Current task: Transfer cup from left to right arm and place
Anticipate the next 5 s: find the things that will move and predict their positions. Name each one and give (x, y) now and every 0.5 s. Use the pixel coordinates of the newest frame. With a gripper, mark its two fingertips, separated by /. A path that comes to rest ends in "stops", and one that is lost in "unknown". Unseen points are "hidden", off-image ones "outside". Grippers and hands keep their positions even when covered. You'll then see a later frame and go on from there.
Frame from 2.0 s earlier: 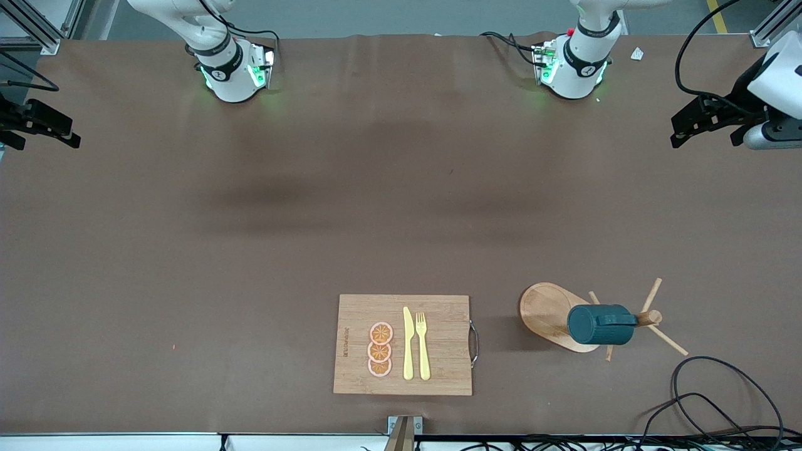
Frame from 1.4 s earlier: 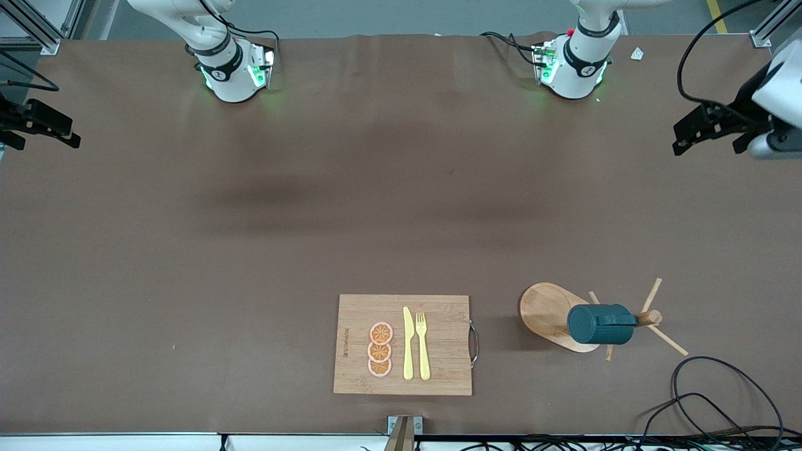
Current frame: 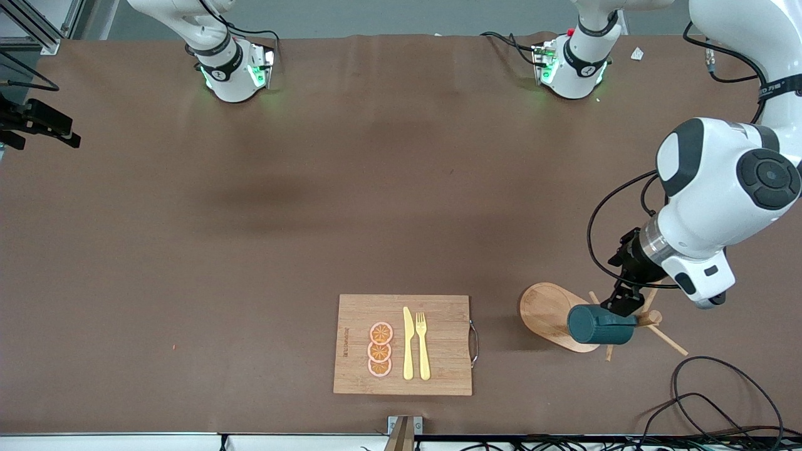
dark teal cup: (601, 324) (601, 324) (601, 324) (601, 324) (601, 325) (600, 328) (601, 334) (601, 340) (577, 331) (510, 300) (418, 257)
robot's left gripper: (606, 307)/(612, 266) (614, 304)/(604, 262) (626, 323)/(603, 282) (630, 328)/(605, 288) (624, 341)/(598, 302) (615, 349)/(590, 311) (612, 353)/(589, 319) (617, 358)/(593, 324) (594, 350)/(573, 314) (521, 320)/(512, 284) (409, 268)/(423, 243)
robot's right gripper: (25, 145)/(77, 143) (25, 145)/(77, 143) (25, 145)/(77, 143) (25, 145)/(77, 143) (26, 144)/(77, 143) (26, 144)/(77, 143) (26, 144)/(77, 143) (26, 144)/(77, 143) (26, 144)/(77, 143) (21, 144)/(73, 143) (30, 162)/(79, 162)

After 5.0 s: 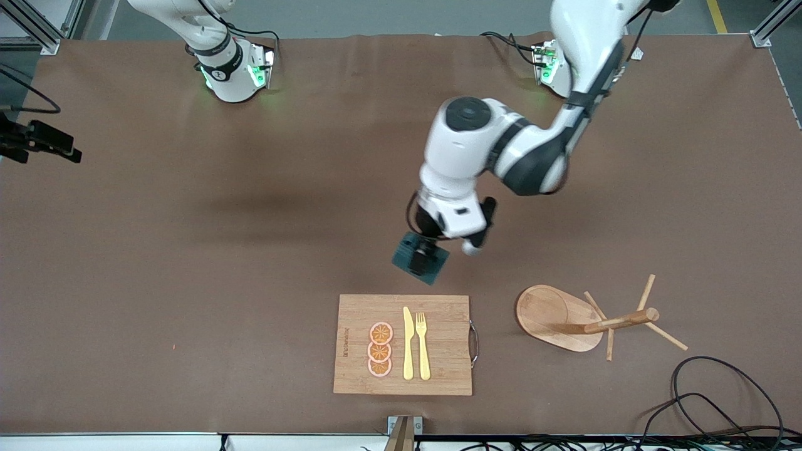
dark teal cup: (421, 258) (382, 244) (363, 231) (362, 227) (361, 223) (361, 219) (361, 219) (361, 219) (361, 219) (360, 219) (351, 220)
robot's left gripper: (416, 272)/(428, 245) (364, 246)/(389, 233) (348, 231)/(377, 226) (346, 227)/(374, 225) (346, 217)/(376, 216) (350, 185)/(379, 179) (345, 151)/(373, 142) (361, 132)/(388, 119) (405, 137)/(430, 119) (453, 159)/(479, 131) (508, 192)/(540, 161)
robot's right gripper: (28, 159)/(78, 158) (28, 194)/(73, 197) (39, 207)/(81, 208) (85, 225)/(124, 227) (125, 224)/(162, 231) (196, 222)/(231, 228) (252, 223)/(287, 224) (302, 213)/(334, 213) (327, 213)/(358, 212) (339, 222)/(349, 222) (337, 224)/(339, 224)

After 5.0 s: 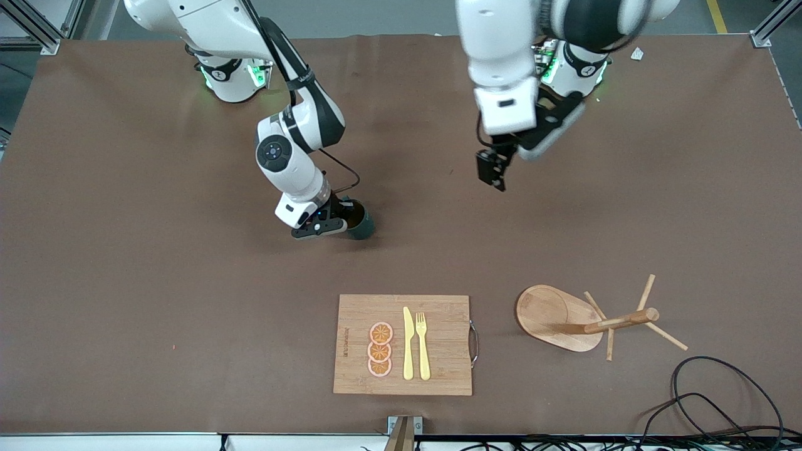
dark teal cup: (357, 219) (283, 223) (190, 229) (163, 232) (172, 234) (181, 236) stops
robot's left gripper: (502, 189)/(534, 158) (577, 212)/(615, 186) (639, 195)/(688, 185) (639, 158)/(691, 155) (656, 155)/(709, 156) (656, 159)/(710, 160) (659, 158)/(713, 159) (666, 152)/(720, 152) stops
robot's right gripper: (339, 224)/(341, 224) (265, 232)/(266, 231) (168, 241)/(169, 240) (151, 246)/(152, 245) (173, 251)/(174, 250) (176, 253)/(179, 246) (167, 256)/(181, 226) (136, 243)/(166, 218) (92, 223)/(134, 217) (50, 210)/(98, 210) (48, 200)/(95, 202)

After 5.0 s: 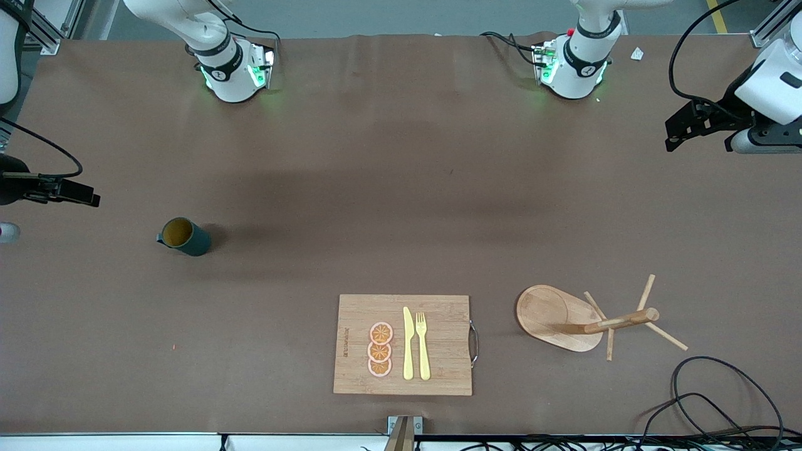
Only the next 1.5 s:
robot's right gripper: (48, 199)/(96, 202) (46, 188)/(94, 191) (44, 162)/(93, 163) (40, 149)/(90, 150)

